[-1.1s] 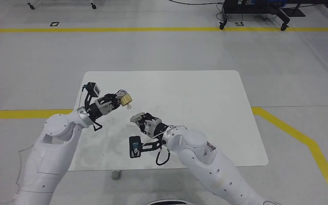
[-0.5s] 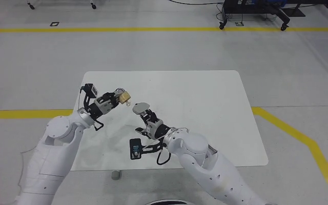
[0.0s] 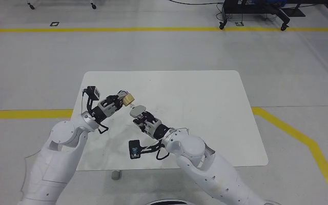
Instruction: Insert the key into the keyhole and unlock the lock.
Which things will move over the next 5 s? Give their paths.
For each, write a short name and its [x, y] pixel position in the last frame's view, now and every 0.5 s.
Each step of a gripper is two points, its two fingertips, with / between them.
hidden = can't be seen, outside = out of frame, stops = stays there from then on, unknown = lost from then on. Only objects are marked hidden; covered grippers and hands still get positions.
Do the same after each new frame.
robot's right gripper: [134, 122]/[134, 107] [133, 113]/[134, 106] [134, 108]/[134, 107] [136, 104]/[136, 104] [133, 111]/[135, 101] [132, 109]/[132, 108] [134, 106]/[134, 105] [131, 114]/[134, 103] [131, 115]/[131, 114] [130, 116]/[130, 116] [130, 121]/[131, 113]

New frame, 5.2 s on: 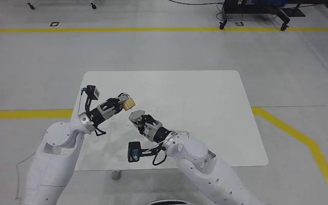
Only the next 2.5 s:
brass padlock: [128, 102] [128, 102] [128, 102] [126, 103] [133, 108] [145, 114]
silver key: [132, 111] [133, 111] [133, 109] [134, 109] [140, 113] [149, 120]
robot's left gripper: [130, 96]/[130, 96] [130, 96]/[130, 96] [130, 95]/[130, 95] [128, 96]/[128, 96] [122, 95]/[122, 95] [143, 107]/[144, 107]
robot's right gripper: [131, 119]/[132, 112] [132, 115]/[132, 110] [132, 111]/[133, 110] [133, 110]/[133, 110] [134, 113]/[140, 100] [158, 124]/[182, 90]

